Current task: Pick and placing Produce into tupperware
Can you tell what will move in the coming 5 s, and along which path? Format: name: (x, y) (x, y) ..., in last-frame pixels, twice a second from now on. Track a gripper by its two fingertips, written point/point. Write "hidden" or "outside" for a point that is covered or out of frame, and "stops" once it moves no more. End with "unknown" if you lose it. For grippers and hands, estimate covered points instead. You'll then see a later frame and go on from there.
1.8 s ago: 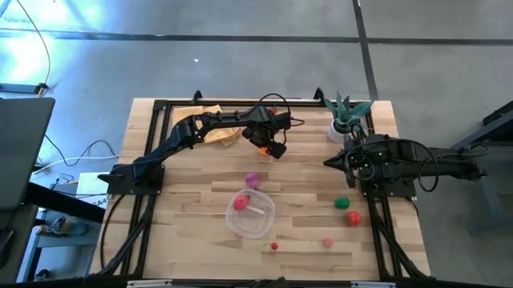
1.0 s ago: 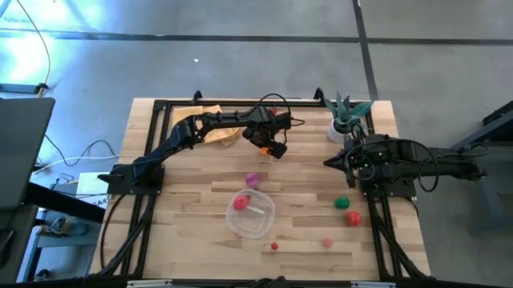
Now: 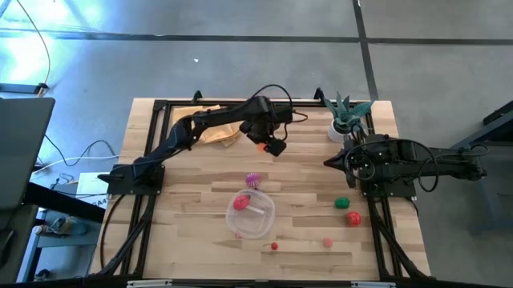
orange toy fruit: (262, 145) (252, 173) hidden hidden hidden hidden hidden (254, 218) (262, 214) stops
robot's left gripper: (259, 147)/(267, 153) (253, 169)/(261, 178) (246, 192)/(253, 205) (249, 207)/(254, 218) (252, 212)/(256, 223) (251, 212)/(256, 224) (250, 212)/(256, 225) (251, 206)/(258, 220) (257, 173)/(269, 184) (251, 166)/(265, 171) (249, 171)/(263, 175)

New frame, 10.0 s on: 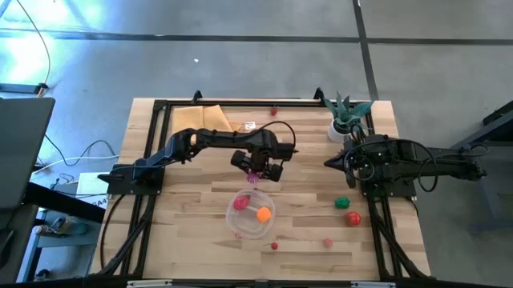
purple striped toy onion: (253, 176) (256, 184) (253, 199) (252, 205) stops
robot's left gripper: (248, 174)/(259, 178) (250, 181)/(263, 186) (247, 195)/(259, 200) (248, 203)/(260, 208) (248, 204)/(260, 209) (247, 202)/(262, 209) (250, 200)/(265, 206) (257, 160)/(267, 172) (266, 140)/(271, 155) (266, 129)/(267, 141) (269, 104)/(272, 112)

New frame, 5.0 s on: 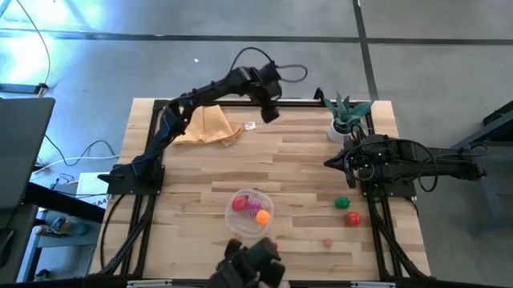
robot's left gripper: (269, 104)/(272, 112) (279, 101)/(282, 108) (274, 106)/(278, 112) (268, 120)/(268, 127) (264, 131)/(266, 139) (255, 136)/(257, 146) (241, 144)/(243, 154) (240, 155)/(245, 163) (249, 161)/(257, 165) (252, 174)/(260, 179) (258, 182)/(267, 187)

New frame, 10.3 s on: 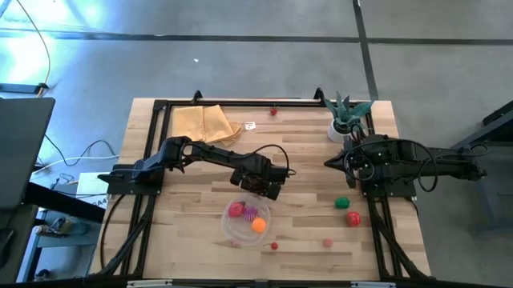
robot's left gripper: (252, 191)/(259, 194) (253, 192)/(258, 193) (254, 191)/(258, 193) (254, 185)/(258, 187) (251, 187)/(255, 189) (244, 209)/(248, 212) (242, 213)/(248, 217) (235, 208)/(240, 213) (211, 219)/(215, 225) (219, 239)/(225, 244) (227, 252)/(233, 255)

